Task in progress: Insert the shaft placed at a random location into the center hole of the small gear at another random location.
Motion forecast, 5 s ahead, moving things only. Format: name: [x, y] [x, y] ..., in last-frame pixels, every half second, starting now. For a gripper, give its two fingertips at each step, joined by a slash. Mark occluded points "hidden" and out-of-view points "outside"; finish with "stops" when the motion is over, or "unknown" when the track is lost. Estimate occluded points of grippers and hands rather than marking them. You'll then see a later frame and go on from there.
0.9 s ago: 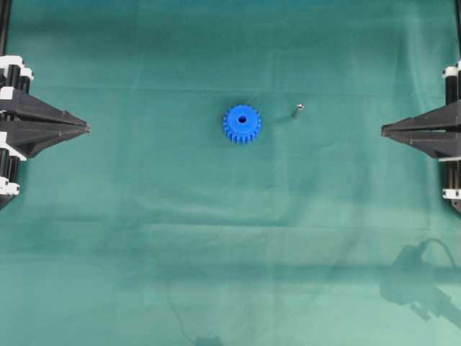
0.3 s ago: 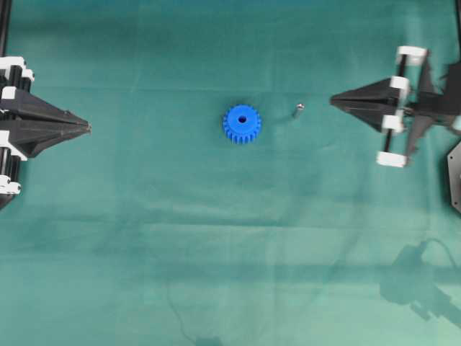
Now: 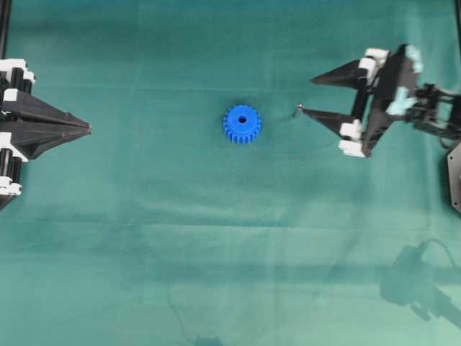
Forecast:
small metal shaft: [298, 111] [298, 111] [299, 109] [304, 99] [297, 100] [260, 100] [244, 106] [241, 114] [242, 117] [243, 121] [243, 121]
robot's right gripper: [293, 111]/[305, 73] [281, 113]/[293, 83] [284, 105]/[288, 95] [286, 98]/[290, 86] [286, 98]/[289, 86] [238, 100]/[242, 87] [226, 105]/[229, 93] [223, 112]/[227, 100] [223, 114]/[227, 102] [225, 118]/[228, 107] [225, 119]/[228, 107]

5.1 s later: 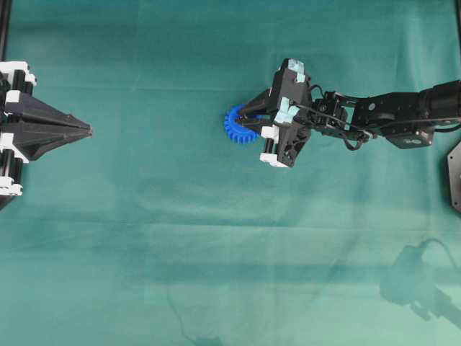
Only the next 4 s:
robot's right gripper: [224, 121]/[229, 104] [220, 130]/[231, 94] [215, 120]/[226, 82] [246, 130]/[255, 89] [295, 137]/[303, 95] stops

